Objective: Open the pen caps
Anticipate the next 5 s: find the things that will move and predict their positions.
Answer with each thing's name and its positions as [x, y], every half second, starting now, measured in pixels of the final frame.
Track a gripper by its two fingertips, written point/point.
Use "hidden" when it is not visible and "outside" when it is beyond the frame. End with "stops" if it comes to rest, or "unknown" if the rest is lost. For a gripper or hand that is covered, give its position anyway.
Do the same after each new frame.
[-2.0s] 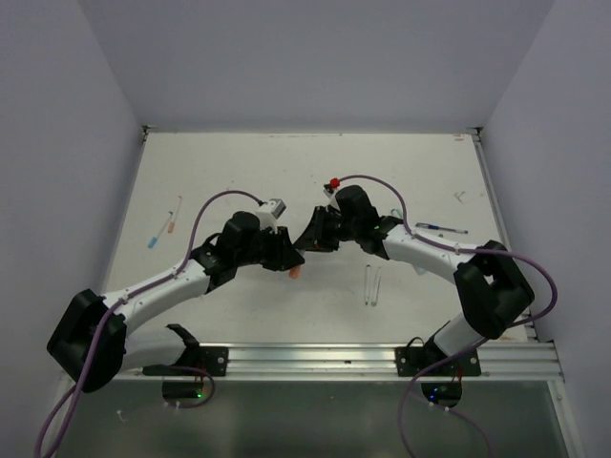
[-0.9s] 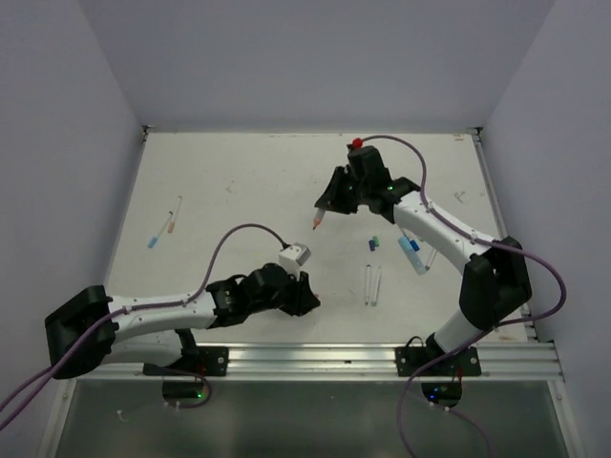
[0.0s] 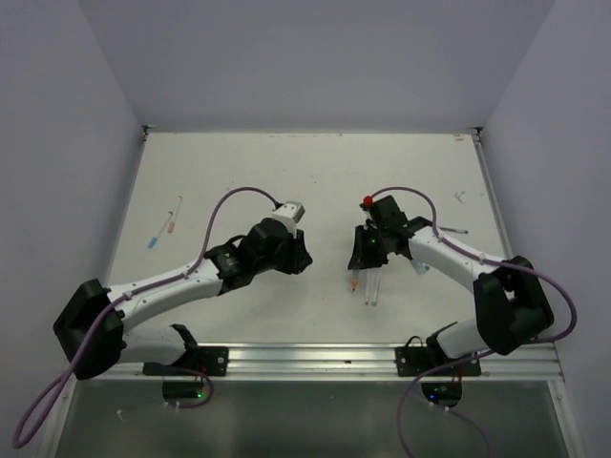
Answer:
grey highlighter with orange tip: [355, 274] [357, 283] stops
wide orange highlighter cap: hidden [324, 249] [332, 243] [341, 238] [347, 239] [358, 240] [367, 240] [367, 240] hidden hidden hidden
robot's left gripper: [305, 257]/[311, 259] [324, 248]/[330, 250] [335, 240]/[341, 241] [343, 234]/[348, 235] [352, 236]/[357, 237] [356, 235]/[364, 235] [332, 226]/[345, 226] [194, 177]/[212, 171] [177, 194]/[188, 191] [170, 197]/[185, 194] [174, 200]/[186, 197]
robot's right gripper: [351, 267]/[354, 267] [351, 277]/[355, 278] [352, 281]/[357, 281] [352, 277]/[364, 278] [367, 254]/[380, 254] [369, 259]/[382, 259] [368, 261]/[381, 261] [353, 264]/[365, 263] [342, 269]/[353, 268] stops

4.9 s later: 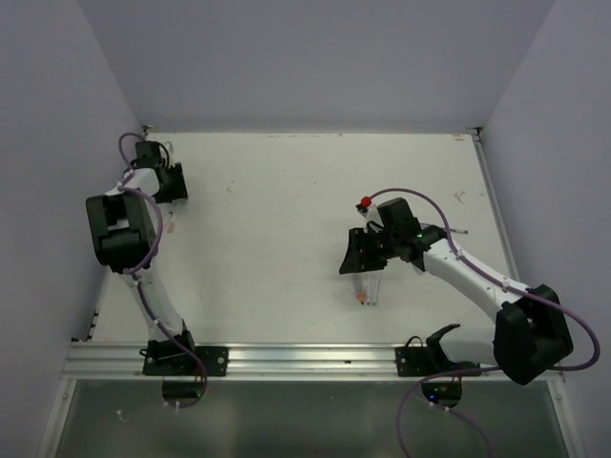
thin white pen with peach tip: [175, 215] [175, 215] [185, 214] [192, 215] [207, 221] [253, 243] [282, 236] [289, 241] [289, 258] stops
small peach pen cap: [171, 227] [171, 227] [181, 227] [190, 227] [208, 233] [250, 257] [277, 251] [279, 254] [278, 269] stops
robot's left gripper: [173, 199]/[186, 197] [176, 200]/[183, 198] [194, 197]/[197, 197] [194, 202]/[203, 200] [200, 205]/[200, 205] [260, 227]/[260, 227] [294, 216]/[294, 216] [299, 220]/[299, 220] [300, 221]/[300, 221] [283, 228]/[292, 226] [273, 271]/[288, 269]
robot's right gripper: [340, 271]/[350, 270] [341, 270]/[351, 269] [343, 268]/[353, 267] [345, 267]/[355, 266] [345, 270]/[355, 269] [328, 262]/[340, 263] [292, 248]/[302, 250] [288, 239]/[296, 242] [287, 237]/[294, 241] [305, 247]/[316, 250] [317, 256]/[330, 257]

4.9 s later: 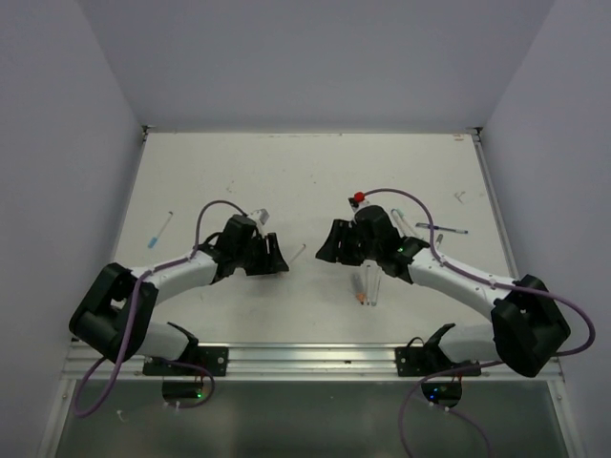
thin white pen with peach tip: [290, 260] [291, 260] [291, 260] [294, 260] [299, 260] [300, 261] [300, 265] [298, 275] [289, 286] stops
small peach pen cap: [279, 272] hidden hidden hidden hidden hidden hidden hidden hidden hidden [290, 307]
robot's left gripper: [273, 269]/[288, 268] [282, 271]/[295, 272] [287, 271]/[295, 271] [289, 272]/[295, 272] [298, 272]/[305, 272] [297, 274]/[304, 274] [298, 276]/[303, 276] [295, 288]/[295, 288] [284, 295]/[284, 295] stops
robot's right gripper: [317, 255]/[330, 257] [321, 261]/[334, 263] [327, 261]/[339, 263] [329, 261]/[341, 263] [329, 261]/[342, 263] [330, 261]/[342, 263] [330, 261]/[342, 263] [321, 263]/[334, 266] [302, 261]/[315, 265] [290, 279]/[302, 283] [281, 282]/[291, 286]

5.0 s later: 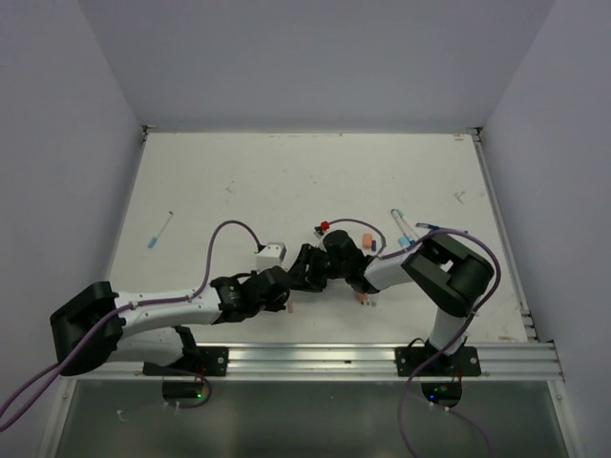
thin white pen with peach tip: [289, 291] [289, 291] [291, 291] hidden hidden [301, 285] [288, 296] hidden hidden hidden [286, 287]
robot's left gripper: [282, 295]/[284, 295] [276, 301]/[288, 302] [283, 301]/[296, 302] [290, 300]/[303, 301] [298, 302]/[311, 303] [297, 304]/[299, 304] [287, 312]/[287, 312] [278, 314]/[278, 314] [282, 311]/[282, 311] [284, 311]/[284, 311] [278, 312]/[291, 313]
robot's right gripper: [281, 282]/[291, 286] [298, 277]/[311, 280] [303, 276]/[317, 278] [306, 278]/[319, 280] [310, 276]/[323, 277] [312, 279]/[326, 281] [306, 281]/[320, 283] [287, 283]/[303, 286] [276, 297]/[289, 301] [278, 299]/[279, 299] [280, 292]/[282, 292]

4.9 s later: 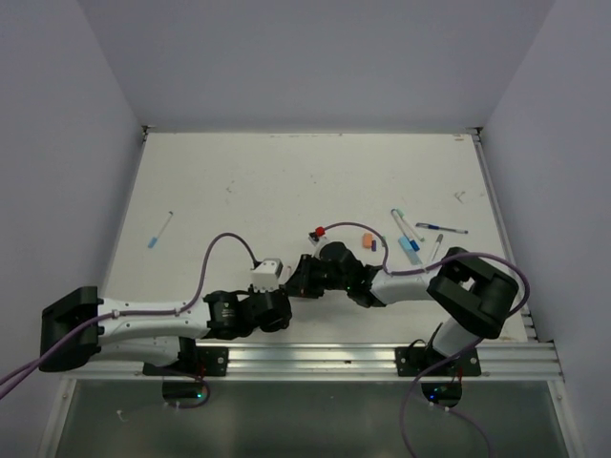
thin white pen with peach tip: [285, 287] [286, 287] [286, 288] hidden [311, 217] [344, 279] [346, 287] stops
small peach pen cap: hidden hidden hidden hidden hidden hidden hidden hidden hidden [356, 249] [377, 258]
robot's left gripper: [277, 311]/[291, 312] [285, 311]/[291, 312] [287, 311]/[291, 312] [289, 311]/[291, 311] [296, 316]/[299, 317] [296, 258]/[299, 258] [319, 240]/[322, 241] [328, 242]/[330, 242] [341, 243]/[343, 244] [348, 241]/[354, 242] [340, 241]/[348, 242]
robot's right gripper: [280, 292]/[282, 292] [281, 292]/[283, 292] [280, 294]/[281, 295] [280, 290]/[282, 291] [301, 215]/[303, 216] [339, 283]/[342, 283] [343, 289]/[346, 288] [342, 286]/[351, 285] [366, 243]/[381, 244] [391, 218]/[405, 221] [396, 228]/[411, 231]

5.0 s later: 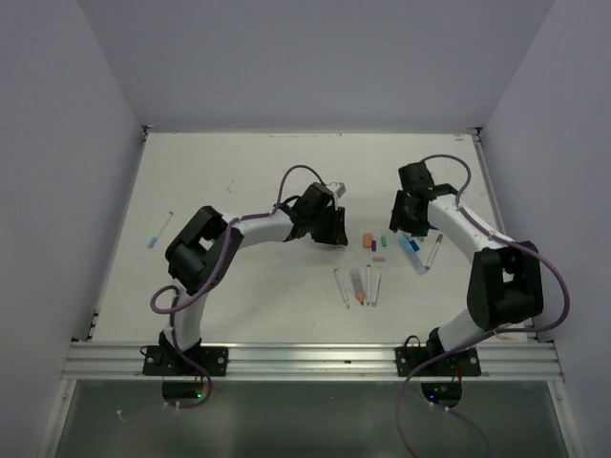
small peach pen cap: [379, 259] [379, 259] [379, 259] [375, 257] hidden hidden [354, 238] stops
robot's left gripper: [339, 241]/[347, 242] [342, 238]/[350, 239] [339, 237]/[347, 239] [334, 238]/[342, 240] [330, 241]/[339, 243] [327, 245]/[336, 247] [327, 245]/[337, 248] [328, 249]/[338, 253] stops
robot's right gripper: [397, 230]/[412, 234] [385, 251]/[397, 254] [377, 257]/[386, 260] [371, 254]/[379, 256] [350, 250]/[357, 251] [350, 239]/[361, 241] [390, 227]/[416, 233] [394, 248]/[424, 255] [391, 253]/[418, 259] [396, 257]/[412, 261] [396, 260]/[403, 262]

